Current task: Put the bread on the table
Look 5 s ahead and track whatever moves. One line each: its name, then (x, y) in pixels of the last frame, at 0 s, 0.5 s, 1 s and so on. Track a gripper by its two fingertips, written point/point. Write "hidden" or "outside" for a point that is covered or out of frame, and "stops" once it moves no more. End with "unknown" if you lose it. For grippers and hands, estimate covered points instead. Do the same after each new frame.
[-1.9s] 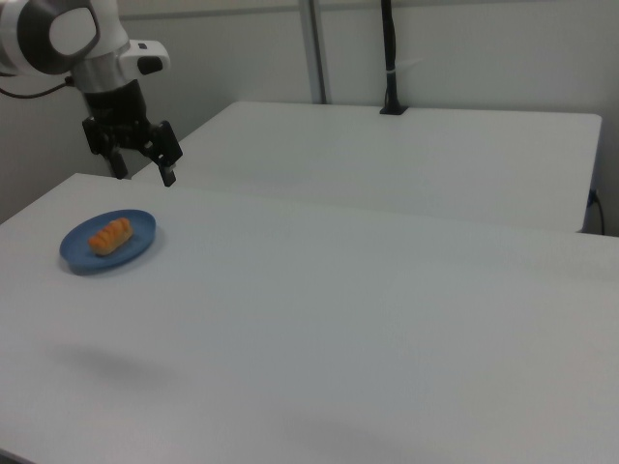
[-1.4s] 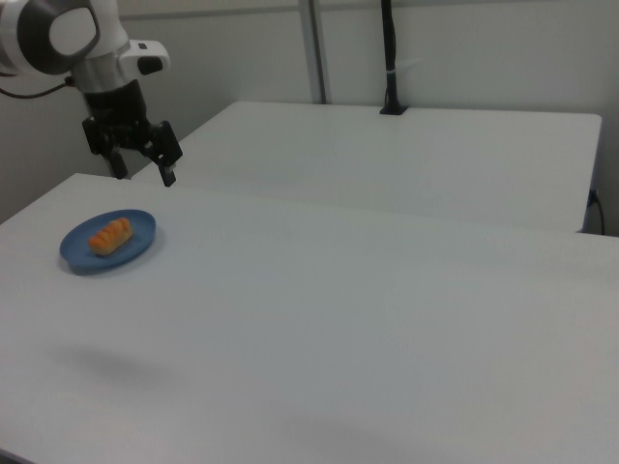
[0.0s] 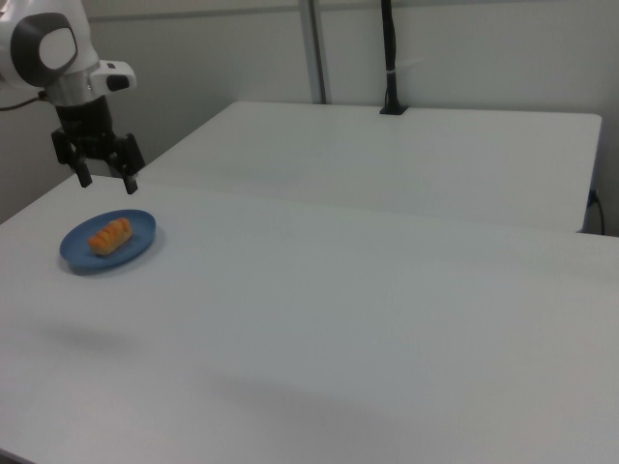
bread roll: (110, 236) (110, 236) (110, 236) (110, 236) (110, 236) (110, 236) (108, 222) (104, 199) (100, 176) (100, 166) (138, 174)
gripper: (131, 191)/(89, 185) (112, 187)/(75, 180) (103, 196)/(72, 188) (114, 210)/(85, 199) (119, 231)/(92, 222) (123, 238)/(98, 229) (121, 239)/(106, 234) (119, 212)/(106, 207) (111, 179)/(98, 173) (109, 165)/(95, 158) (133, 172)/(114, 167)

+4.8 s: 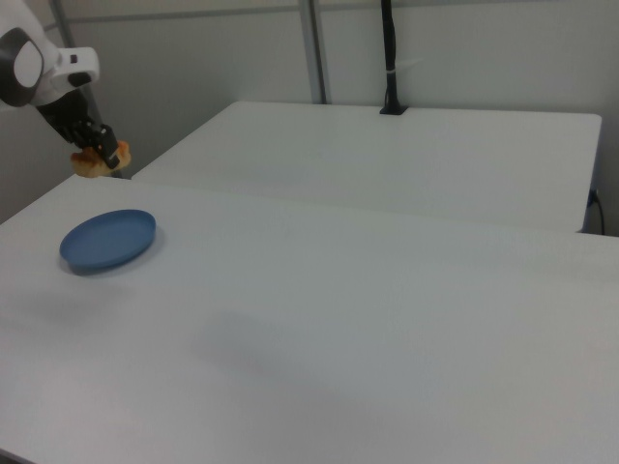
bread roll: (101, 160) (190, 195) (267, 242) (325, 306) (379, 366) (407, 401) (413, 412) stops
gripper: (114, 164)/(97, 158) (188, 185)/(165, 181) (293, 248)/(266, 243) (337, 319)/(308, 313) (401, 374)/(372, 368) (428, 410)/(400, 401) (438, 418)/(389, 405) (426, 364)/(372, 351) (333, 267)/(283, 244) (226, 212)/(184, 185) (146, 190)/(103, 173)

